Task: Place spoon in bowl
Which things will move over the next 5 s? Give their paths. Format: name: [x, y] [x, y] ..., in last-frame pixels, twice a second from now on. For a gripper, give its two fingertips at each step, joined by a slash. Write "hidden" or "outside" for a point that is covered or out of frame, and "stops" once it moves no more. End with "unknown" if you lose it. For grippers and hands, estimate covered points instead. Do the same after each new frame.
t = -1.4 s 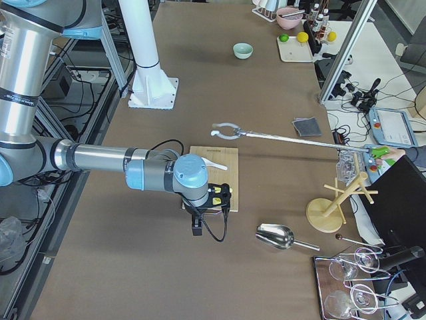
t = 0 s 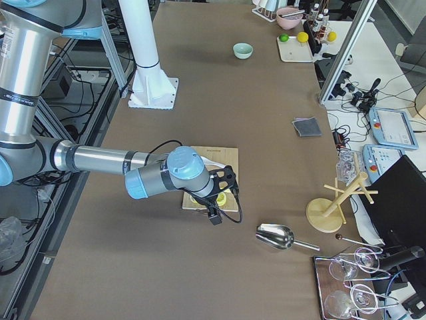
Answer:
mint green bowl: [243, 51] [243, 51] [243, 51] [243, 51] [243, 51] [244, 51] [244, 52] [245, 56] [244, 67] [236, 80] [232, 87]
left gripper: [218, 224]/[216, 221] [223, 209]/[222, 206] [228, 195]/[227, 191] [232, 183]/[232, 179] [232, 179]/[232, 175] stops
right gripper: outside outside outside [244, 26]/[245, 22] [245, 37]/[246, 34] [246, 42]/[246, 38] [246, 46]/[246, 43] [247, 53]/[247, 50] [245, 64]/[245, 61] [238, 74]/[237, 71] [236, 71]/[236, 67]

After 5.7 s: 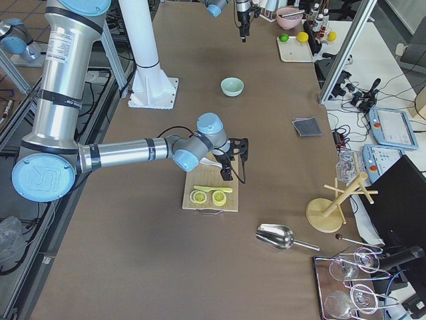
white spoon: [212, 163] [212, 163] [212, 163] [212, 160] [213, 156] [214, 150] [224, 116] [232, 92] stops
left gripper: [228, 180]/[228, 175] [222, 176]/[223, 170] [216, 172]/[218, 165] [214, 167]/[216, 160] [214, 161]/[216, 156] [215, 152]/[217, 148] [224, 120]/[227, 116] [232, 91]/[235, 88] [232, 85]/[238, 80] [232, 88]/[240, 78] [239, 109]/[240, 103]
right gripper: [244, 42]/[245, 37] [244, 36]/[246, 31] [245, 29]/[247, 25] [246, 27]/[247, 22] [246, 27]/[247, 22] [246, 27]/[247, 23] [246, 27]/[247, 23] [246, 27]/[247, 23] [246, 27]/[247, 23] [246, 27]/[247, 23] [243, 30]/[244, 26]

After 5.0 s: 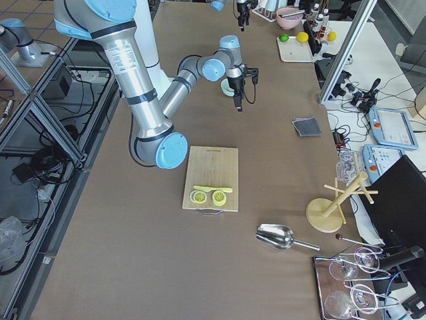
left gripper: [240, 111]/[240, 105] [243, 145]/[246, 141] [240, 184]/[244, 180] [225, 231]/[228, 227] [215, 236]/[216, 233] [206, 241]/[206, 237] stops
right gripper: [242, 31]/[244, 26] [240, 20]/[241, 15] [238, 13]/[240, 9] outside outside outside outside outside outside outside outside

